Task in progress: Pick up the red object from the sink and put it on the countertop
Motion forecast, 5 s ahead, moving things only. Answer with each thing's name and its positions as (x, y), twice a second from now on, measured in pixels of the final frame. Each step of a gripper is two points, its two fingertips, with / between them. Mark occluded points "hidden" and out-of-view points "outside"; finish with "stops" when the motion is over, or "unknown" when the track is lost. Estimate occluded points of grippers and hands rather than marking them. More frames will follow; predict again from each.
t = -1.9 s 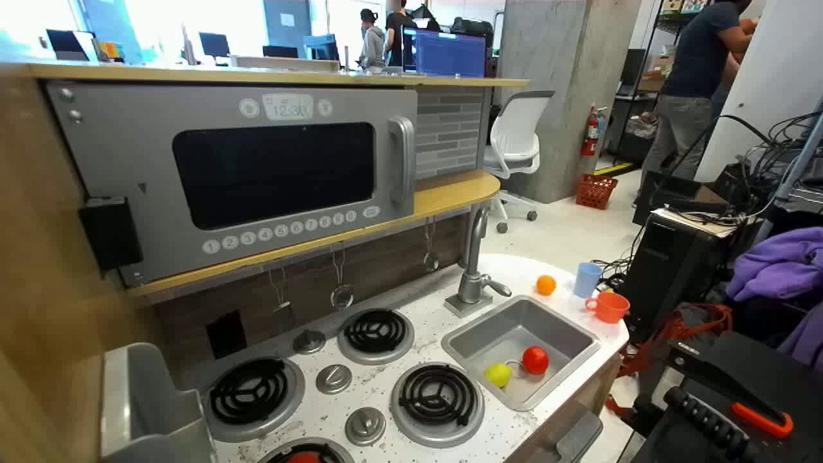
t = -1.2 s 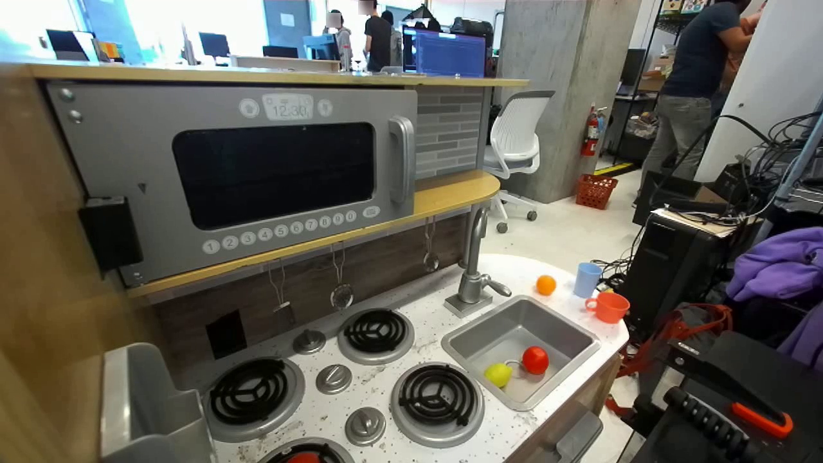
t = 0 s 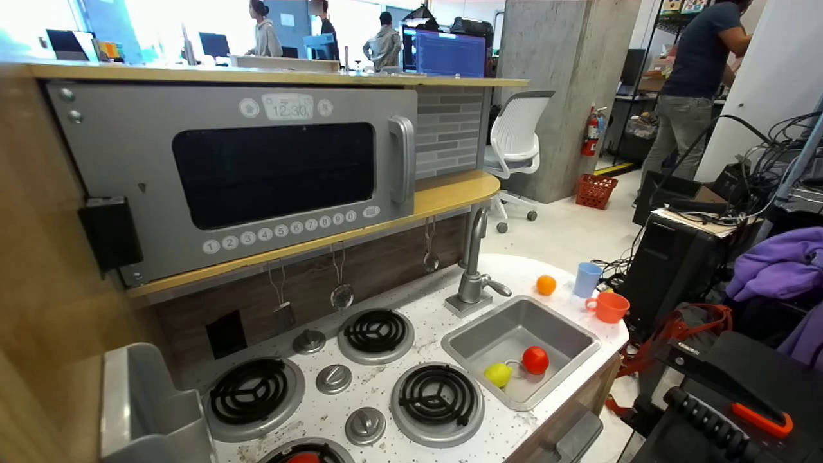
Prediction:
gripper: outside outside (619, 8)/outside (623, 58)/(575, 54) (616, 111)/(572, 114) (600, 161)/(560, 169) (600, 200)/(563, 213) (596, 225)/(561, 239) (590, 250)/(559, 267) (582, 272)/(552, 291) (581, 284)/(553, 305)

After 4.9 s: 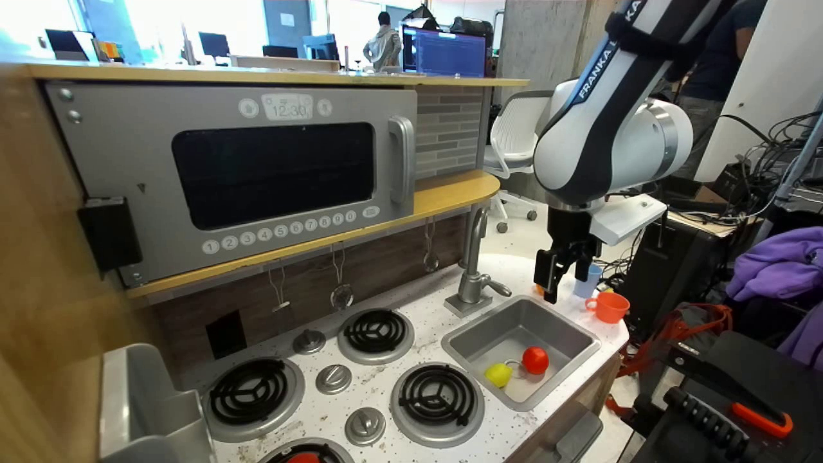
red toy fruit: (535, 360) (535, 360) (535, 360) (535, 360) (535, 360) (535, 360) (536, 358) (538, 356) (535, 345) (536, 318) (544, 304)
gripper: (580, 279)/(552, 300) (578, 299)/(553, 323) (574, 313)/(550, 340) (568, 317)/(545, 343) (563, 329)/(540, 357) (563, 335)/(540, 363) (557, 342)/(534, 371) (549, 354)/(536, 371) (549, 351)/(535, 367) (543, 312)/(525, 324) (562, 310)/(544, 321)

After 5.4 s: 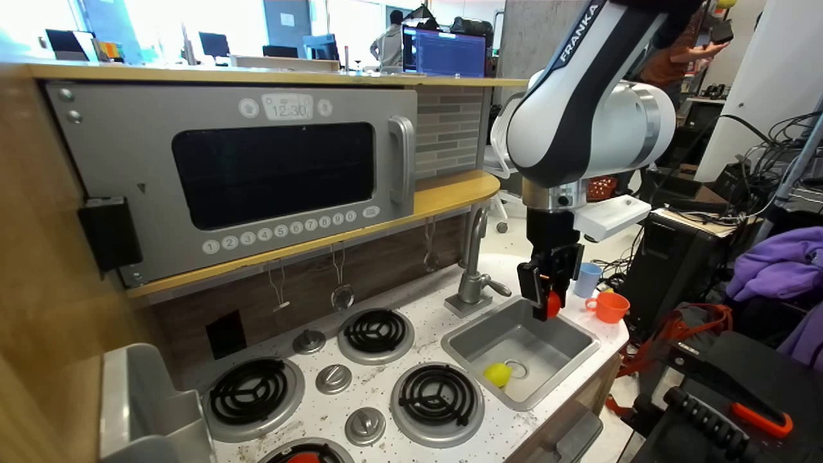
red toy fruit: (548, 304) (554, 283) (561, 262) (565, 249) (561, 263) (559, 277) (565, 286) (567, 298) stops
gripper: (558, 306)/(542, 318) (558, 306)/(546, 321) (561, 268)/(547, 281) (578, 248)/(560, 258) (569, 259)/(549, 267) (573, 280)/(553, 288) (580, 288)/(559, 297) (582, 300)/(562, 309) (583, 294)/(554, 309) (568, 278)/(535, 296) (583, 260)/(548, 276)

